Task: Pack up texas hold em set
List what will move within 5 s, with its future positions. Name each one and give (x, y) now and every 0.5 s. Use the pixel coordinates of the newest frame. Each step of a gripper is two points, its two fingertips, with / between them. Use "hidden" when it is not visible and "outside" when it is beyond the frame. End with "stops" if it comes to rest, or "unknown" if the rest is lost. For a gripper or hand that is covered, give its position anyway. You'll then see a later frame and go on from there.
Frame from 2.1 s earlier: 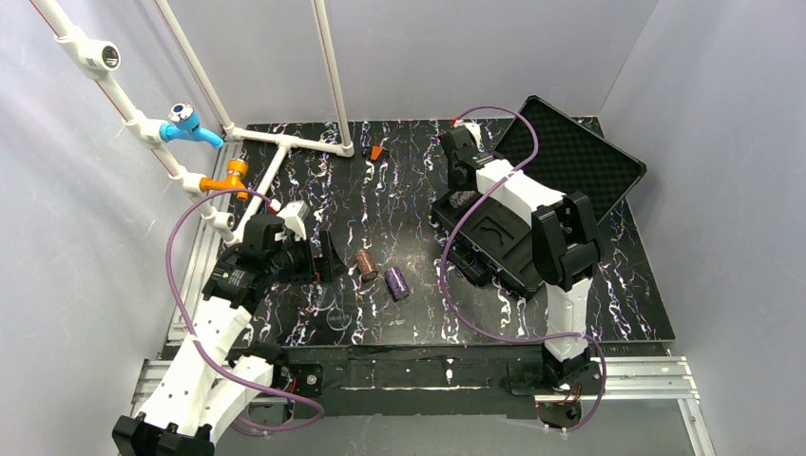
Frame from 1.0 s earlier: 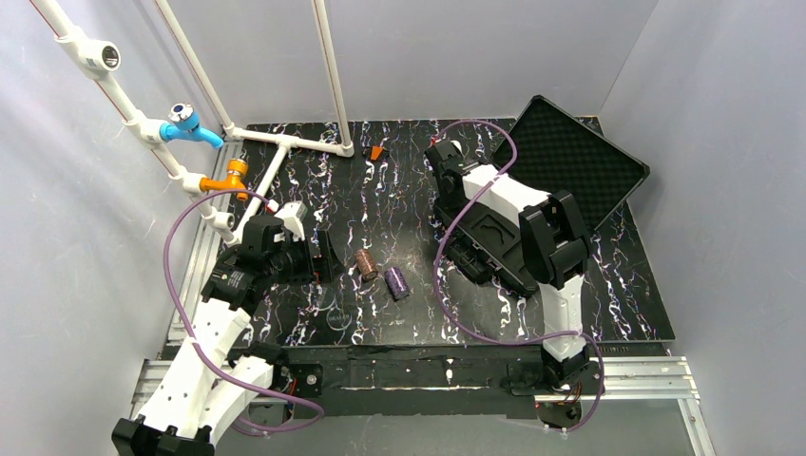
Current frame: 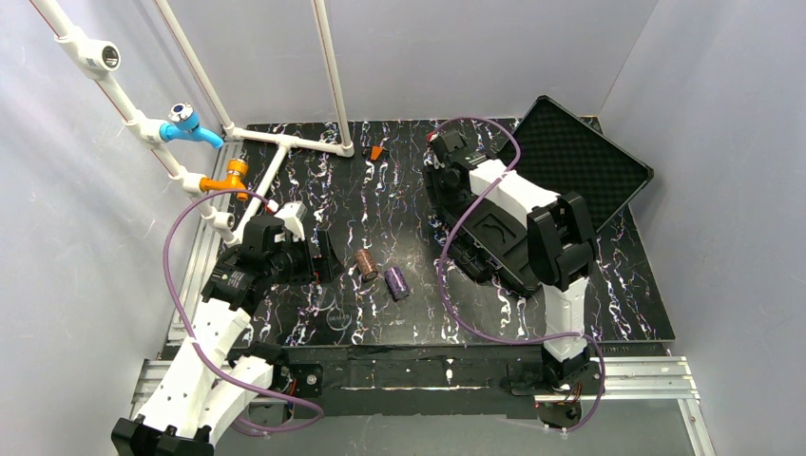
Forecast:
black foam-lined poker case: (545, 196) (545, 196) (528, 197) (505, 194) stops
robot's right gripper: (432, 207)/(453, 203) (429, 210)/(446, 207) (415, 209)/(423, 206) (394, 220)/(412, 210) (380, 220)/(405, 208) (386, 265)/(410, 252) (386, 276)/(408, 264) (387, 282)/(406, 272) (388, 284)/(403, 276) (390, 288)/(406, 280) (391, 281)/(407, 274)

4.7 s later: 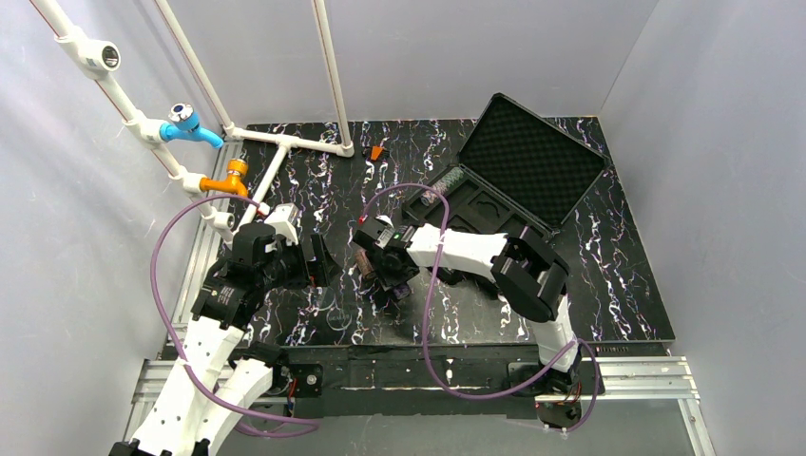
purple poker chip stack: (397, 282) hidden (435, 198) (448, 195) (457, 190) (461, 189) stops
robot's right gripper: (390, 288)/(406, 280) (390, 275)/(407, 268) (400, 226)/(418, 225) (435, 191)/(452, 197) (446, 185)/(460, 194) (453, 181)/(466, 191) (463, 182)/(475, 193) (457, 180)/(471, 193) (454, 175)/(474, 193) (460, 173)/(476, 186) (448, 201)/(453, 203)

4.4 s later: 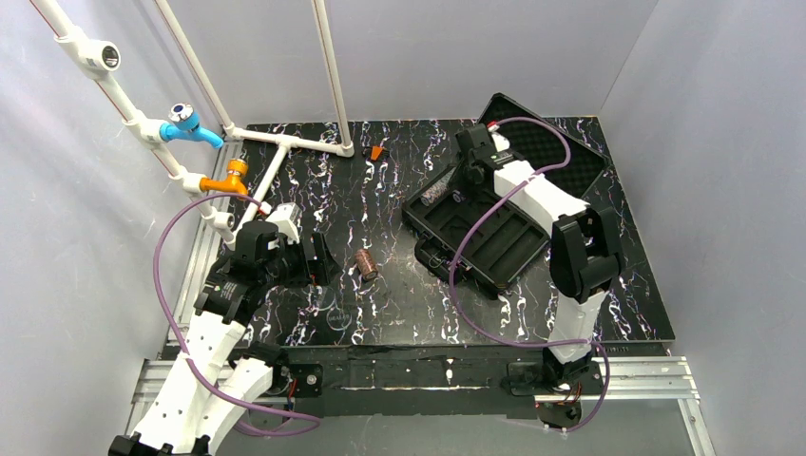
robot's left gripper: (308, 266)/(341, 268) (308, 266)/(341, 268) (308, 266)/(341, 268) (309, 269)/(342, 270) (320, 281)/(351, 280) (333, 285)/(363, 281) (334, 282)/(363, 276) (342, 267)/(370, 260) (349, 261)/(371, 256) (357, 259)/(368, 256) (361, 257)/(374, 254)
robot's right gripper: (453, 187)/(462, 193) (449, 202)/(453, 204) (449, 199)/(454, 200) (443, 178)/(465, 183) (446, 188)/(476, 190) (452, 195)/(483, 196) (450, 199)/(484, 200) (451, 201)/(486, 202) (453, 203)/(488, 204) (454, 207)/(489, 208) (439, 219)/(471, 218)

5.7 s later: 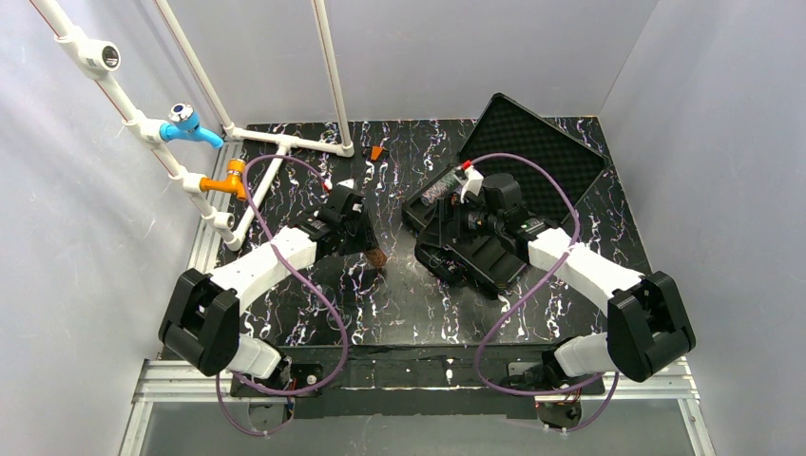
orange-brown poker chip stack: (373, 254) (377, 252) (382, 251) (385, 249) (387, 247) (387, 247) (397, 240) hidden hidden hidden hidden
robot's left gripper: (365, 245)/(377, 244) (370, 243)/(382, 242) (375, 240)/(387, 240) (379, 239)/(390, 239) (379, 238)/(390, 239) (377, 237)/(391, 238) (357, 228)/(387, 234) (320, 251)/(354, 258) (310, 264)/(345, 271) (299, 269)/(335, 275) (298, 269)/(334, 275)
robot's right gripper: (418, 238)/(440, 234) (405, 265)/(423, 241) (390, 273)/(403, 244) (377, 270)/(389, 242) (379, 260)/(390, 240) (380, 259)/(388, 244) (392, 253)/(404, 243) (410, 227)/(427, 226) (410, 215)/(428, 216) (414, 196)/(431, 202) (441, 202)/(455, 212)

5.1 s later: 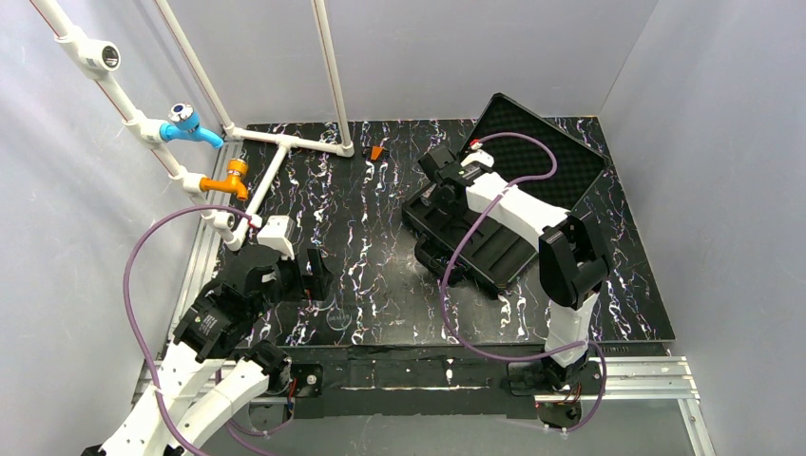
robot's left gripper: (298, 269)/(334, 275) (298, 269)/(334, 275) (299, 269)/(335, 275) (299, 269)/(335, 275) (300, 269)/(336, 275) (299, 269)/(335, 275) (298, 271)/(334, 276) (299, 271)/(335, 276) (300, 271)/(336, 276) (291, 288)/(330, 283) (294, 299)/(332, 292)
robot's right gripper: (441, 202)/(455, 212) (441, 200)/(453, 211) (439, 196)/(453, 209) (444, 190)/(461, 206) (438, 190)/(456, 199) (412, 206)/(424, 207) (429, 202)/(441, 201) (421, 206)/(433, 203) (426, 214)/(437, 210) (428, 215)/(440, 211) (437, 204)/(453, 200)

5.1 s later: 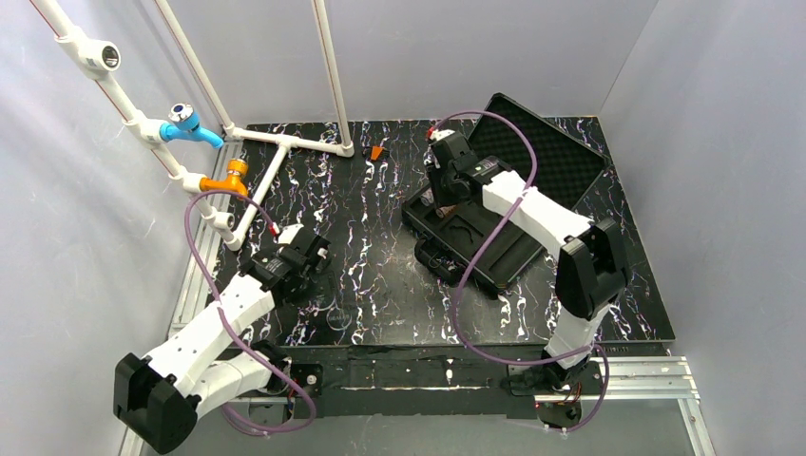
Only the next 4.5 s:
clear round dealer button: (324, 299) (324, 299) (324, 299) (324, 299) (323, 298) (334, 288) (349, 265) (360, 255) (365, 256) (368, 257)
robot's left gripper: (293, 298)/(330, 291) (300, 297)/(334, 289) (306, 300)/(335, 292) (308, 302)/(334, 294) (310, 302)/(331, 296) (315, 299)/(336, 293) (329, 281)/(349, 275) (343, 254)/(361, 250) (346, 246)/(364, 251) (353, 248)/(369, 257)
robot's right gripper: (437, 202)/(451, 199) (437, 204)/(467, 198) (439, 202)/(469, 195) (438, 202)/(468, 196) (438, 202)/(468, 196) (436, 203)/(466, 197) (418, 214)/(445, 208) (385, 234)/(408, 229) (376, 230)/(398, 227) (368, 237)/(388, 236)

